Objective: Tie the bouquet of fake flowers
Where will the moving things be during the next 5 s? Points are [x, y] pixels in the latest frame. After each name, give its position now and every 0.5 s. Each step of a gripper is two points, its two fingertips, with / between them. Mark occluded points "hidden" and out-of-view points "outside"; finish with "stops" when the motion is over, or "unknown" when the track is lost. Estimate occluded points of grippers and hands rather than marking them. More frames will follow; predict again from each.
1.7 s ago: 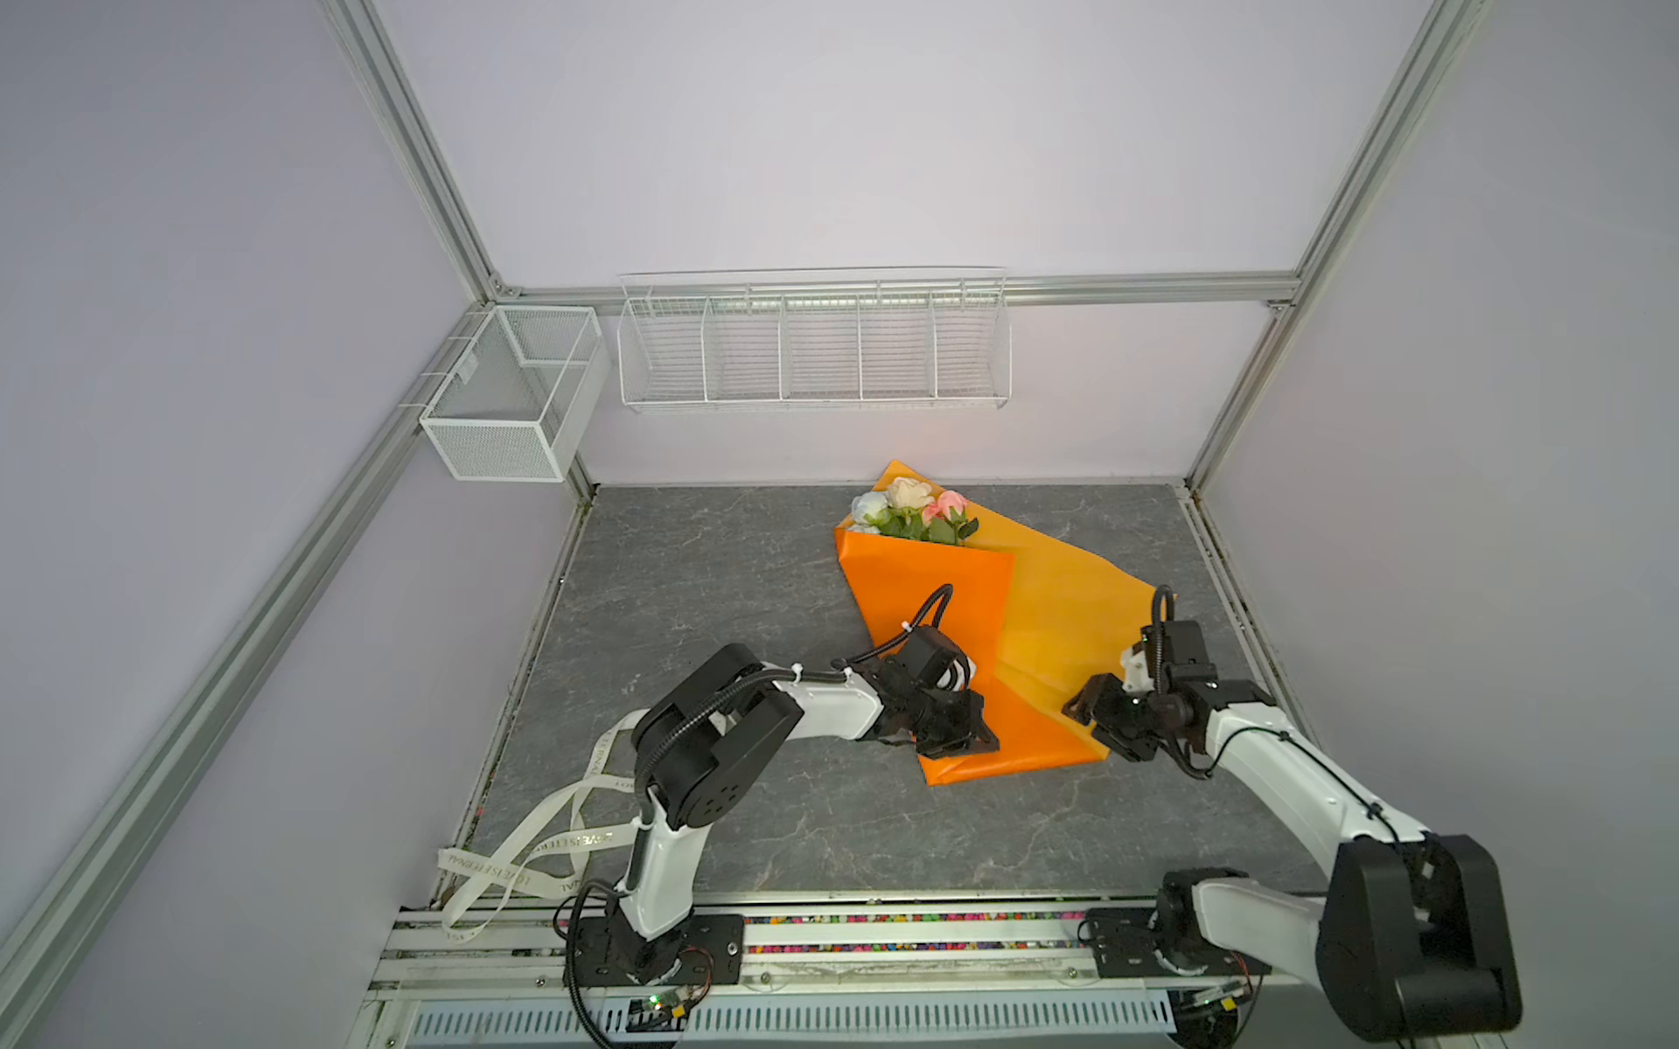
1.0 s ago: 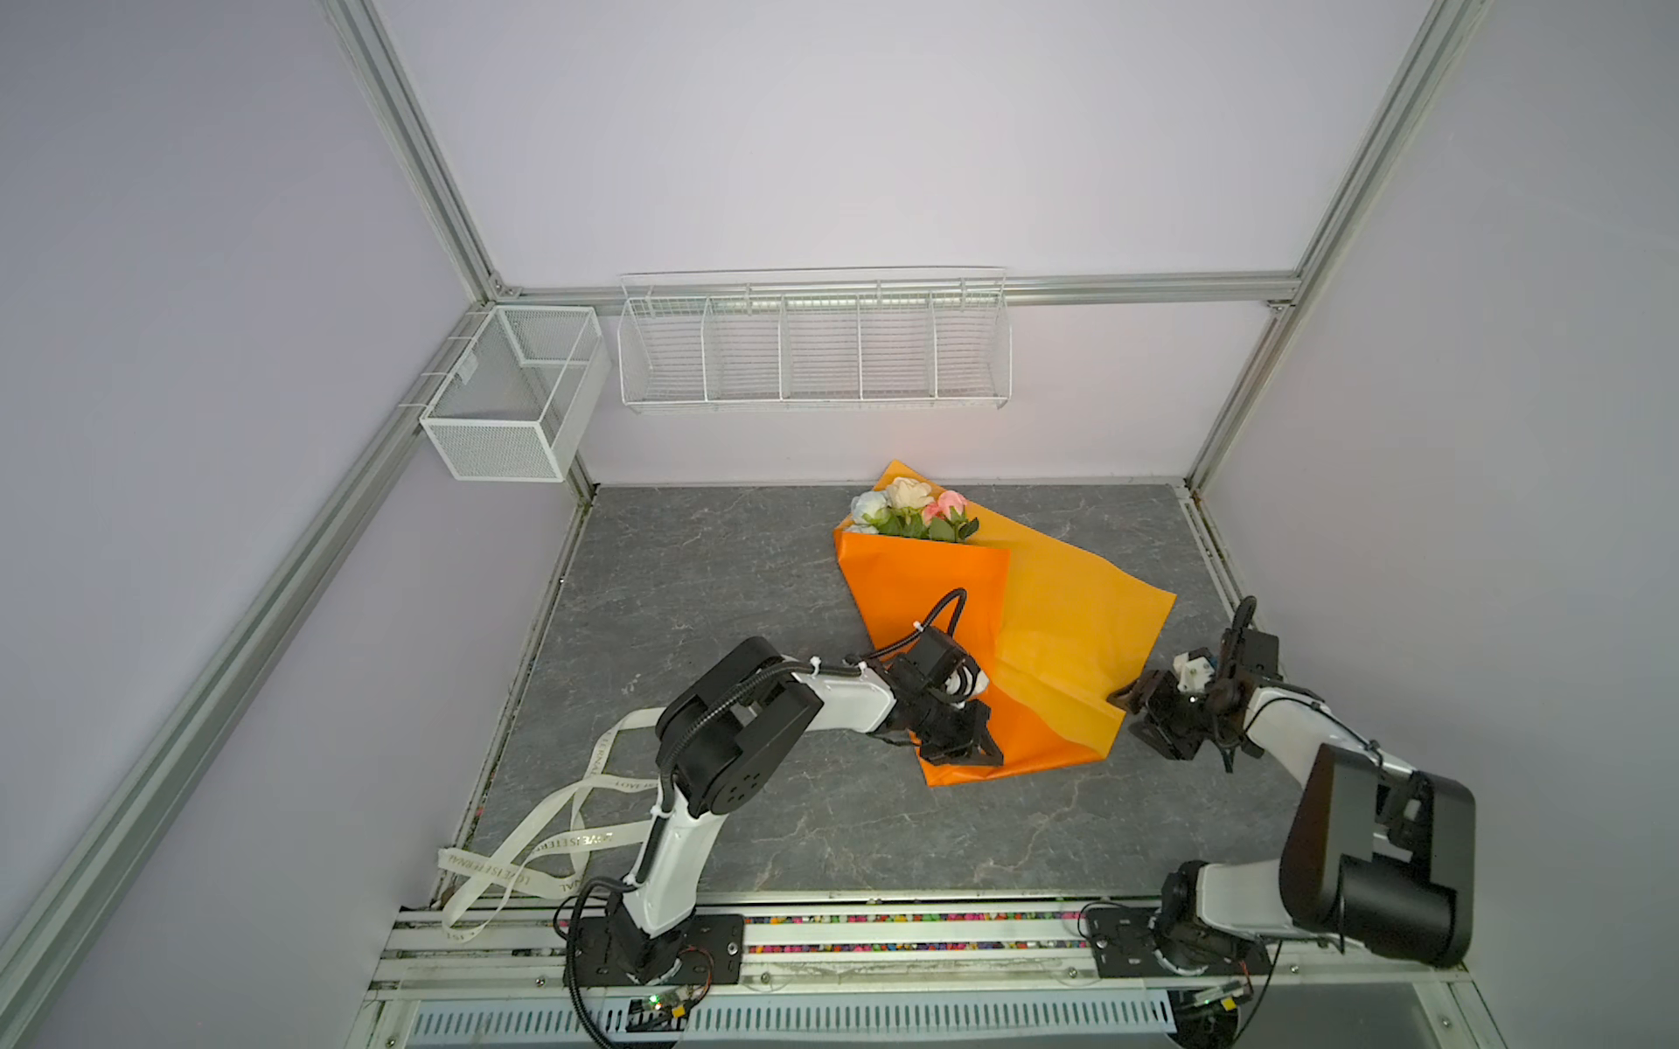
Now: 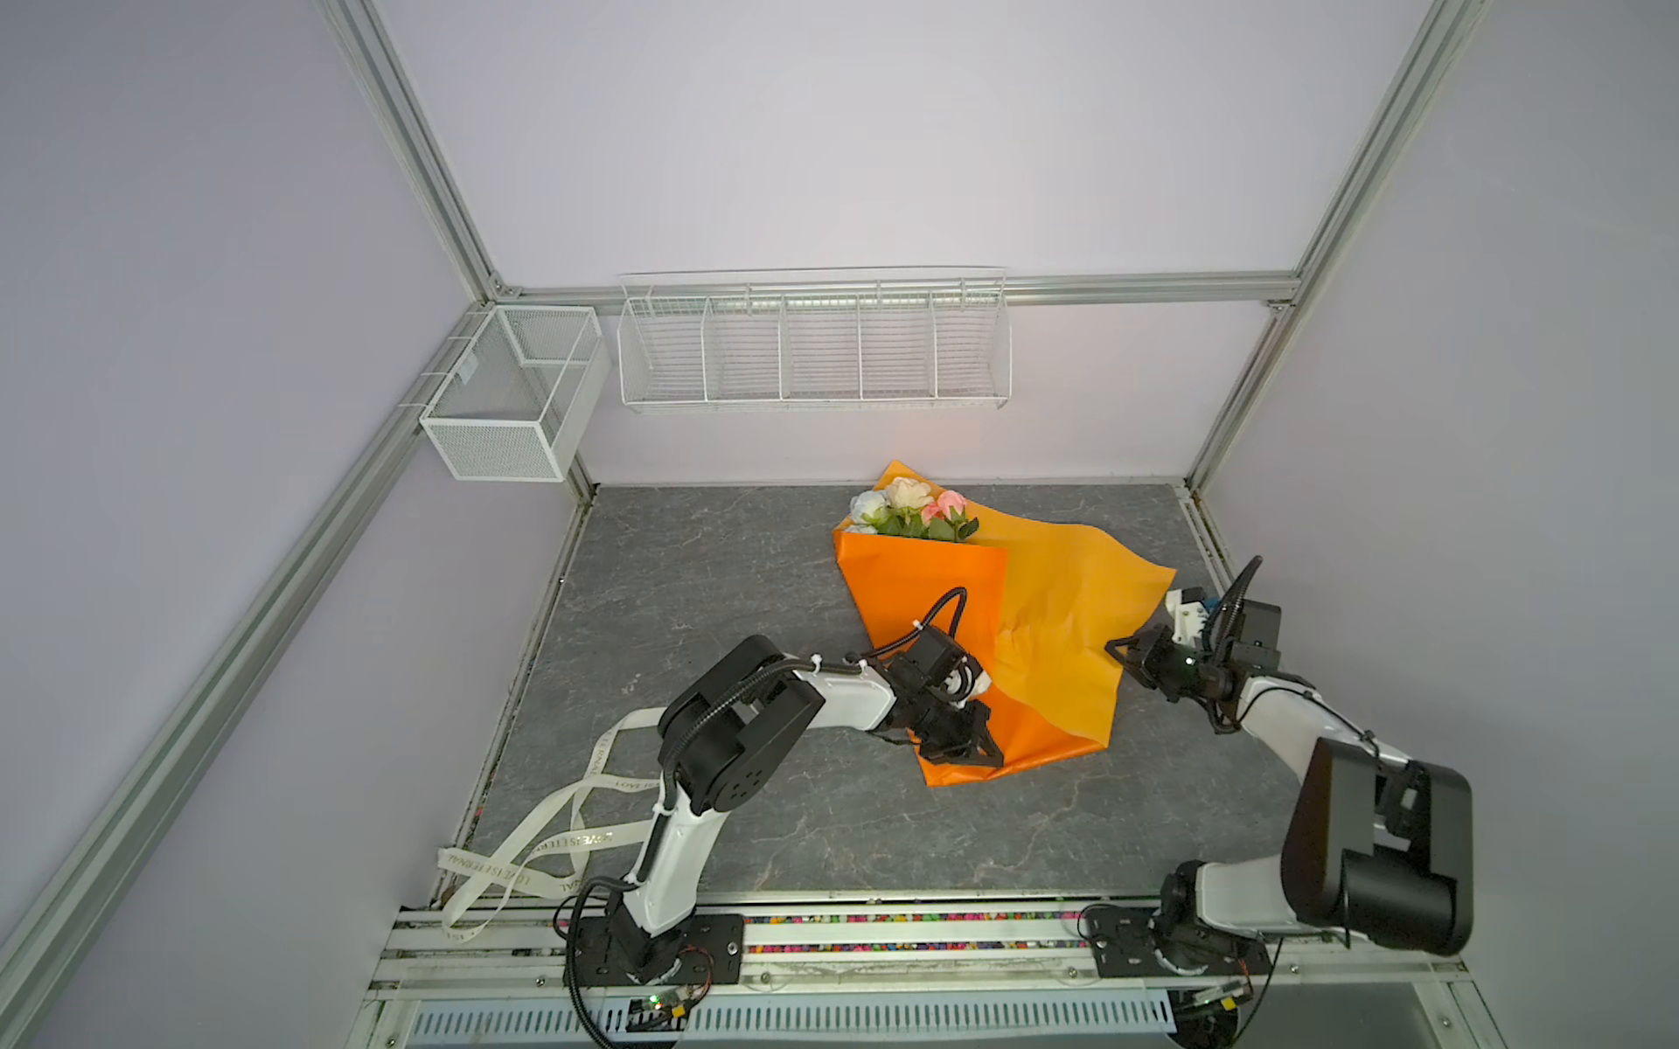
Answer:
flower bouquet in orange paper: [992, 619] [969, 618] [947, 616] stops
robot's left gripper: [999, 764]/[1000, 764] [999, 763]/[999, 763] [993, 756]/[994, 756] [966, 735]/[967, 735] [954, 700]/[954, 700] [951, 722]/[952, 722] [960, 709]/[963, 708] [979, 665]/[984, 663] [968, 639]/[970, 638] [965, 627]/[977, 622] [947, 591]/[958, 581]
robot's right gripper: [1106, 646]/[1106, 647] [1061, 608]/[1062, 609] [1007, 605]/[1009, 605] [988, 603]/[989, 604] [983, 607]/[985, 607] [1007, 605]/[1008, 606] [998, 605]/[999, 606] [1010, 607]/[1011, 608] [1009, 611]/[1010, 612] [991, 607]/[992, 608] [971, 607]/[972, 608]

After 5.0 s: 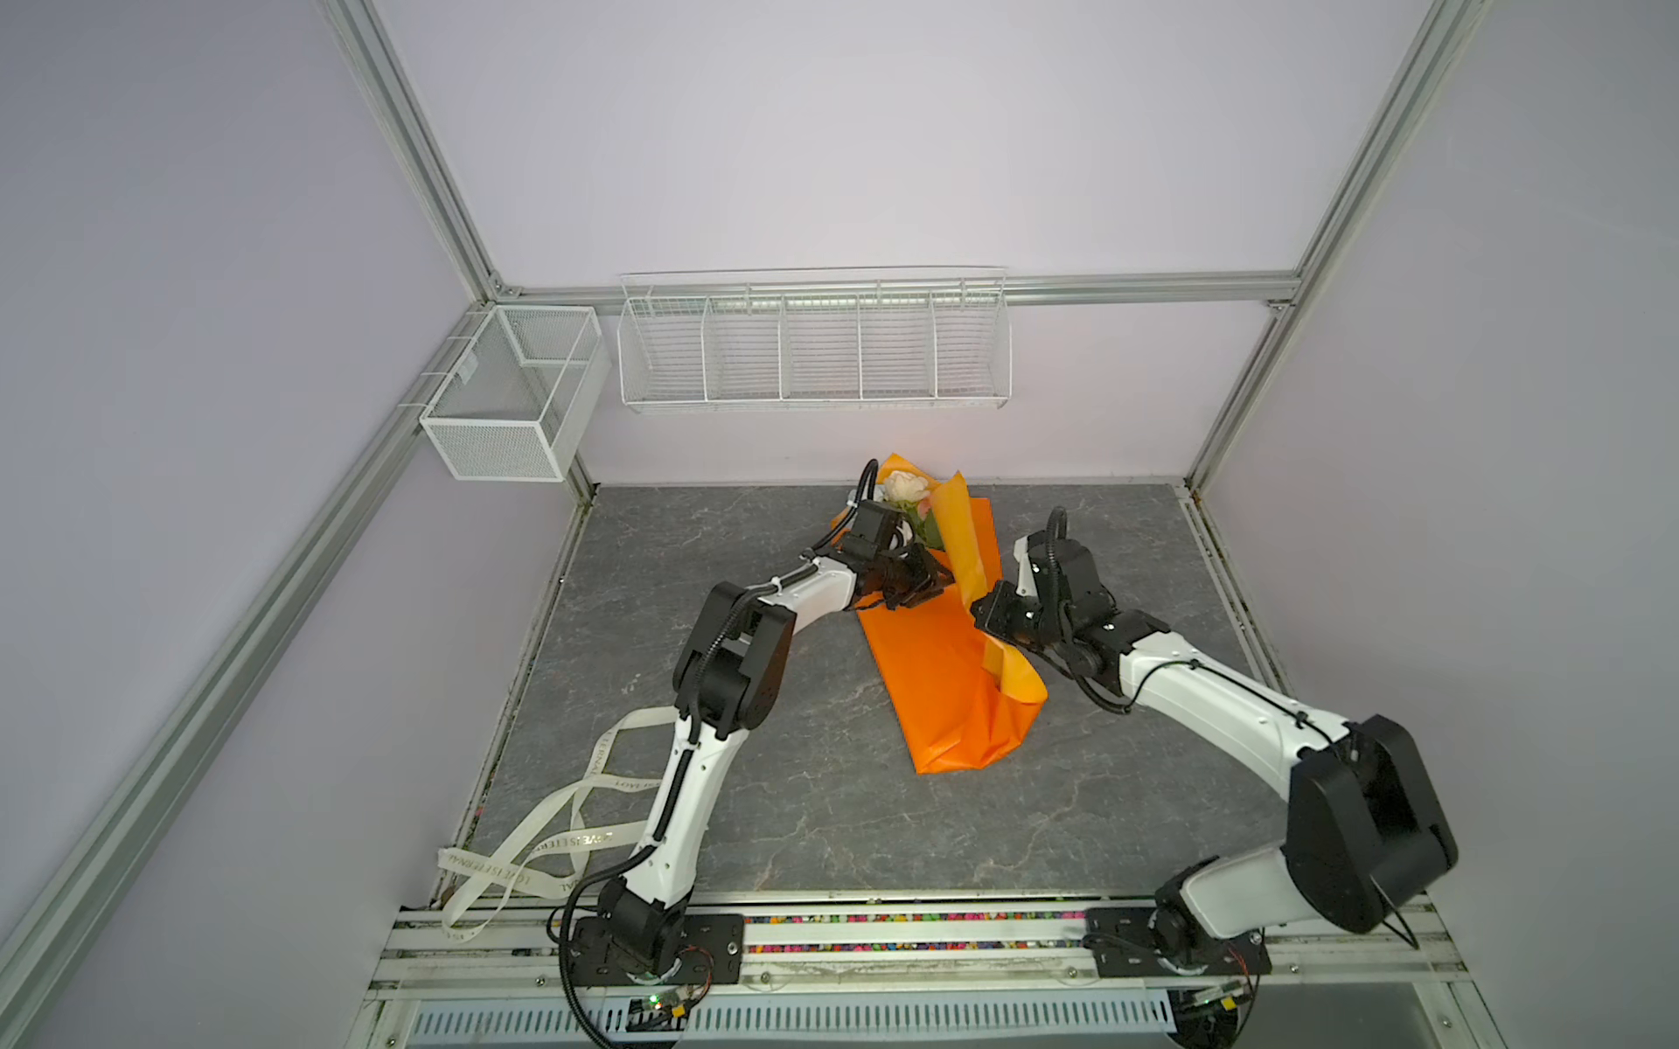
robot's left gripper: [947, 591]/[958, 581] [888, 572]/[903, 558] [862, 607]/[884, 578] [876, 595]/[897, 564] [884, 579]/[886, 577] [891, 580]/[891, 579] [884, 586]/[884, 586] [882, 592]/[882, 591] [881, 596]/[882, 596] stops
robot's right gripper: [971, 607]/[972, 608] [936, 622]/[937, 623] [920, 627]/[921, 628] [904, 630]/[906, 631] [899, 622]/[922, 630] [980, 690]/[986, 694] [965, 749]/[970, 751] [972, 735]/[977, 738] [987, 762]/[994, 765] [993, 739]/[1001, 742] [987, 754]/[993, 756]

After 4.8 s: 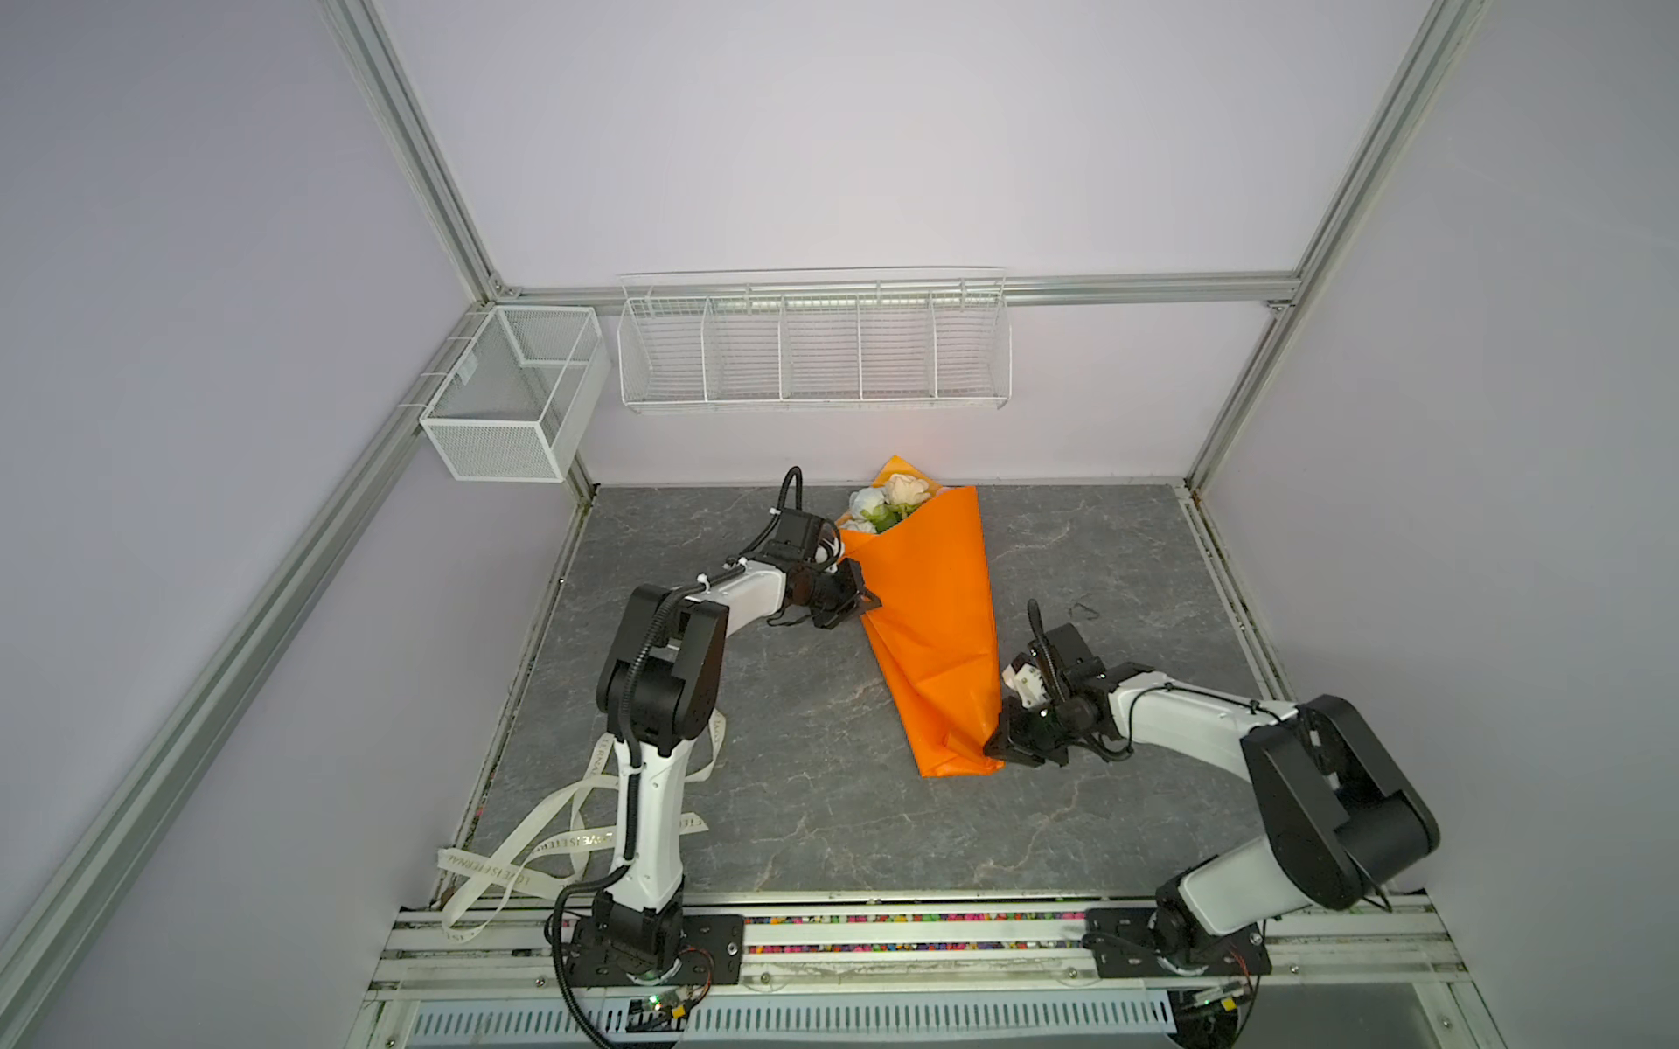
robot's left gripper: [880, 605]/[881, 604] [873, 613]/[874, 613] [863, 618]/[880, 607] [893, 637]/[904, 630] [926, 705]/[930, 701] stops
robot's right gripper: [985, 752]/[990, 755] [958, 710]/[964, 712] [937, 748]/[942, 750] [934, 745]/[939, 747] [936, 740]/[942, 743] [963, 605]/[967, 608] [966, 579]/[970, 584] [977, 528]/[981, 534] [990, 523]/[994, 527] [980, 616]/[981, 617] [997, 618]/[998, 618]

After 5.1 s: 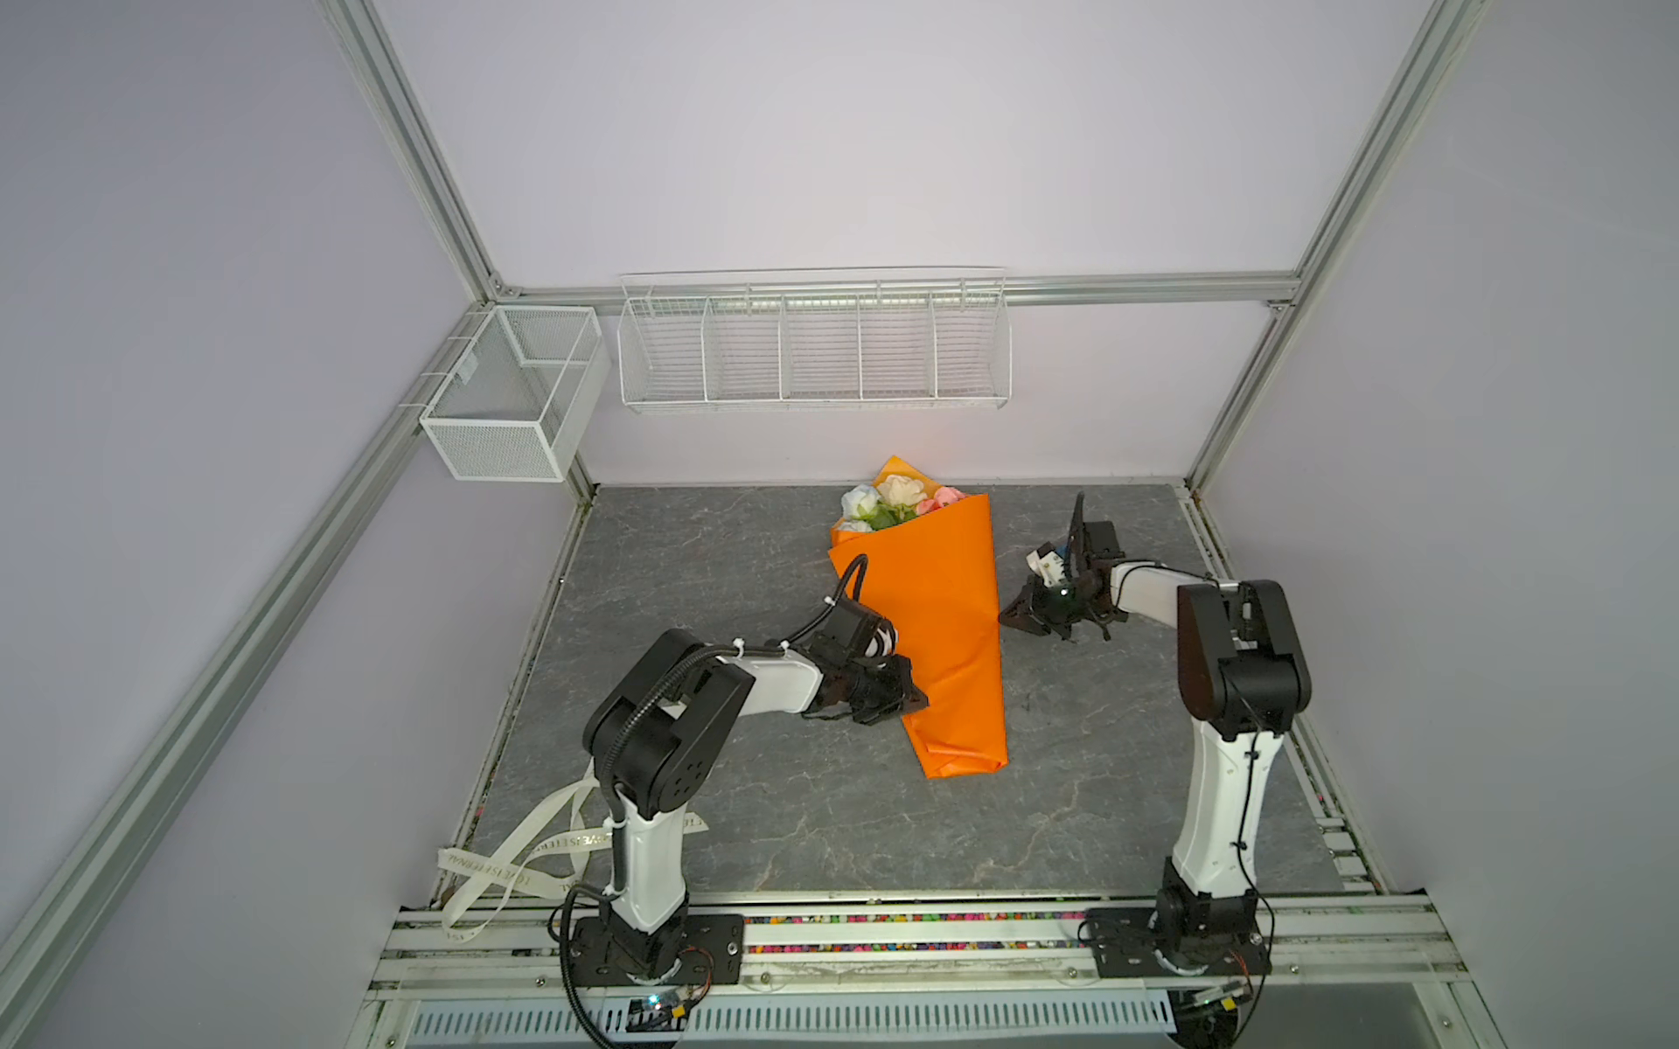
flower bouquet in orange paper: [929, 608] [925, 607] [921, 605] [918, 596] [918, 559] stops
cream printed ribbon: [561, 837] [561, 837] [561, 837] [561, 837] [561, 837] [561, 837] [561, 837] [561, 837] [573, 833] [697, 783] [874, 711]
robot's left gripper: [923, 705]/[924, 705] [874, 684]/[906, 668] [835, 646]/[863, 628] [871, 613]/[875, 610] [874, 579]/[876, 577] [834, 586]/[861, 567] [724, 694]/[761, 675] [690, 758]/[731, 741] [728, 757]/[730, 756] [867, 677]/[868, 677] [1010, 591]/[1011, 591]
robot's right gripper: [999, 619]/[1001, 620] [989, 610]/[1010, 621] [973, 631]/[996, 645] [960, 610]/[967, 615] [962, 570]/[969, 575] [995, 566]/[1016, 581] [967, 643]/[995, 649] [940, 671]/[969, 674] [941, 671]/[969, 675] [1003, 675]/[1026, 682] [1014, 704]/[1041, 698]

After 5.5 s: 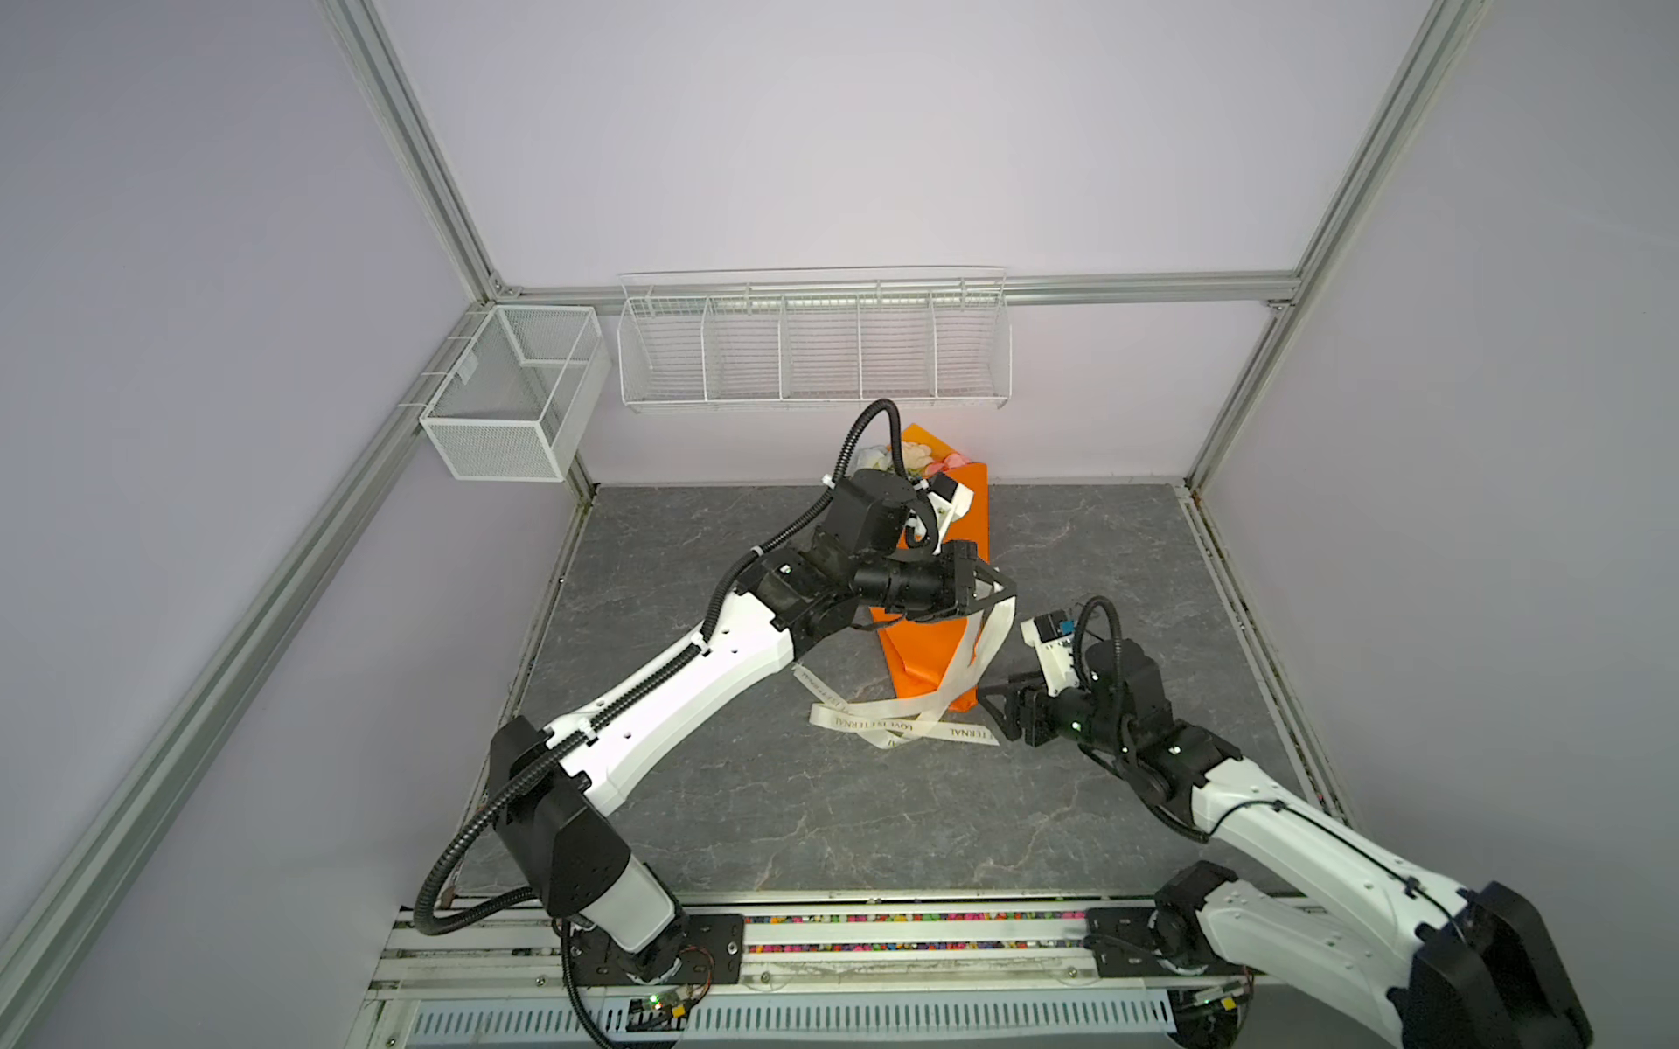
cream printed ribbon: [918, 703] [899, 700] [884, 697] [872, 693] [871, 688] [913, 687] [919, 710] [922, 718] [923, 719] [919, 719] [897, 648]
robot's left gripper: [1012, 590]/[1013, 590] [931, 570]/[932, 569] [912, 573]/[914, 573] [857, 566]/[858, 565] [758, 564]/[759, 563] [719, 580]/[720, 579] [619, 621]/[689, 605] [686, 713]/[730, 690] [732, 729]/[766, 708] [732, 715]/[733, 714] [562, 588]/[563, 588]
robot's right gripper: [977, 694]/[1008, 682] [936, 742]/[965, 729] [925, 739]/[954, 721] [937, 736]/[939, 734] [1049, 668]/[1051, 668] [1239, 613]/[1242, 614] [1251, 617]/[1253, 617] [1248, 614]/[1251, 615] [1227, 612]/[1229, 612] [1240, 613]/[1242, 613] [1278, 612]/[1280, 612]

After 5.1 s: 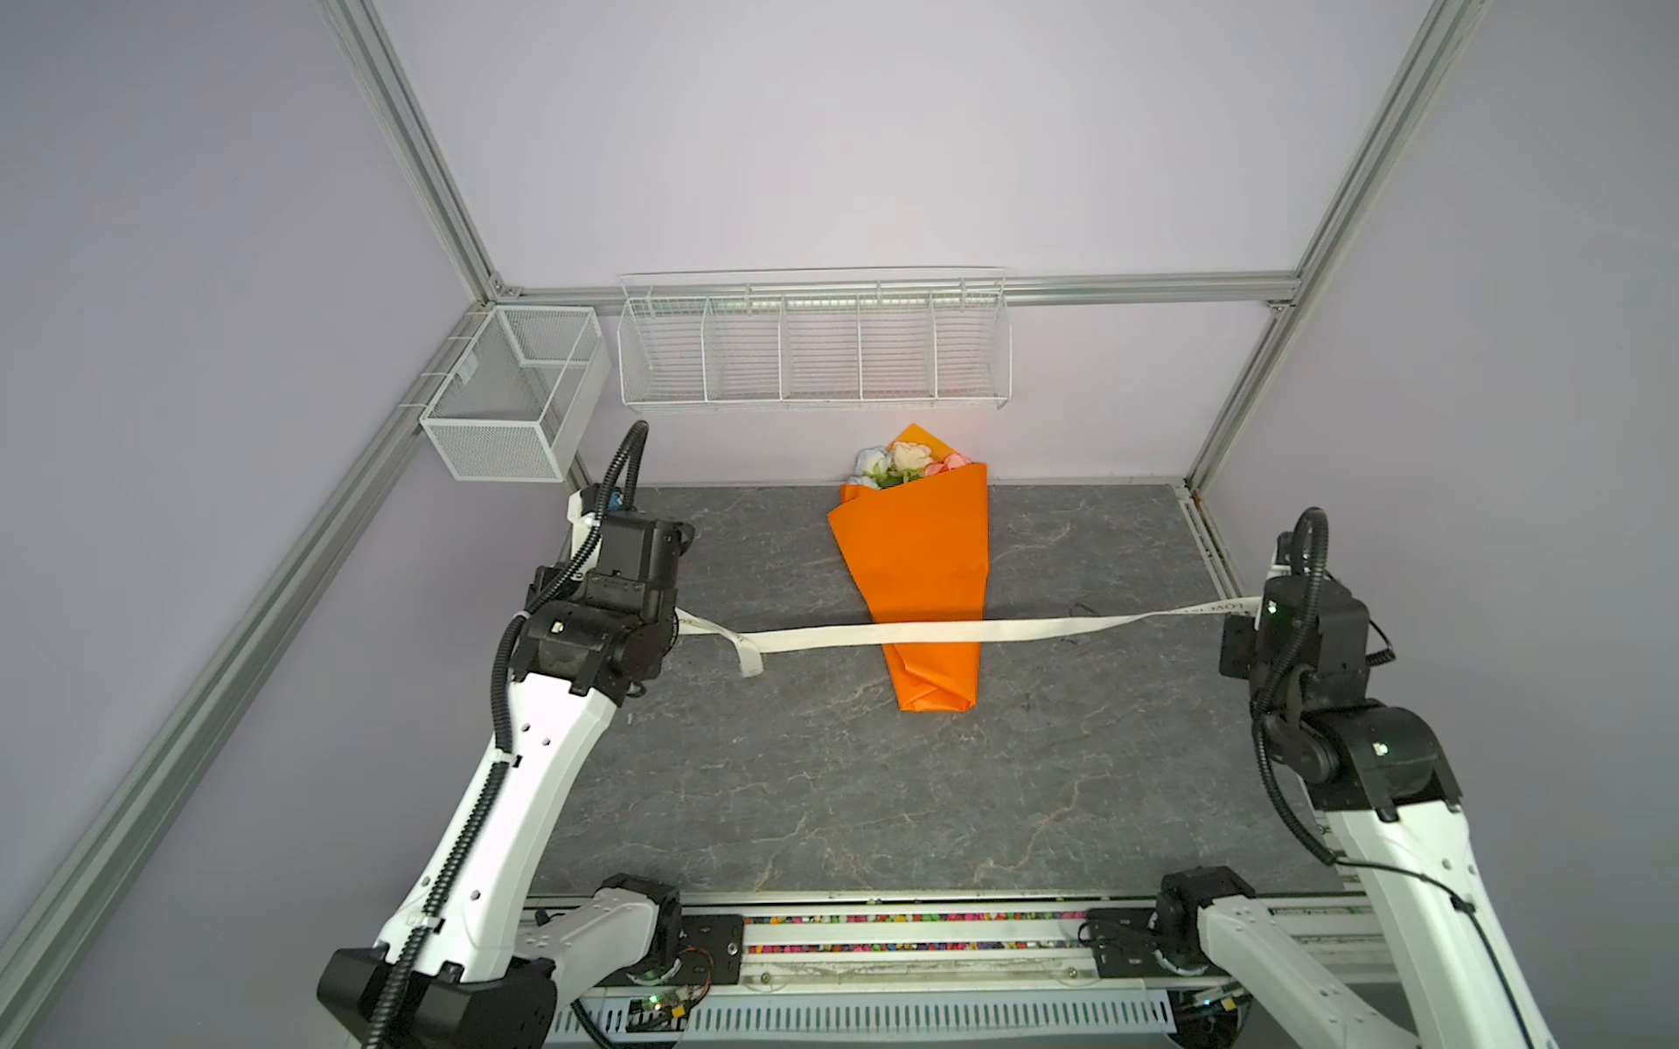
cream printed ribbon: [892, 632] [881, 643] [862, 651] [829, 643] [863, 721] [863, 721] [863, 721] [866, 721] [879, 719] [868, 721] [887, 716]
robot's left gripper: [543, 582]/[545, 583] [484, 580]/[521, 590] [397, 613]/[477, 601] [364, 633]/[454, 615] [413, 658]/[493, 641] [603, 716]/[649, 692] [621, 736]/[661, 719] [637, 730]/[649, 725] [582, 661]/[583, 661] [510, 672]/[511, 671] [547, 681]/[553, 673]
robot's right gripper: [1277, 612]/[1279, 612] [1309, 627]/[1311, 627] [1320, 641]/[1322, 641] [1334, 652]/[1337, 652] [1295, 663]/[1297, 663] [1251, 681]/[1253, 682] [1242, 675]/[1244, 675] [1237, 673]/[1239, 674] [1276, 682]/[1278, 683] [1350, 668]/[1352, 669] [1379, 657]/[1381, 658]

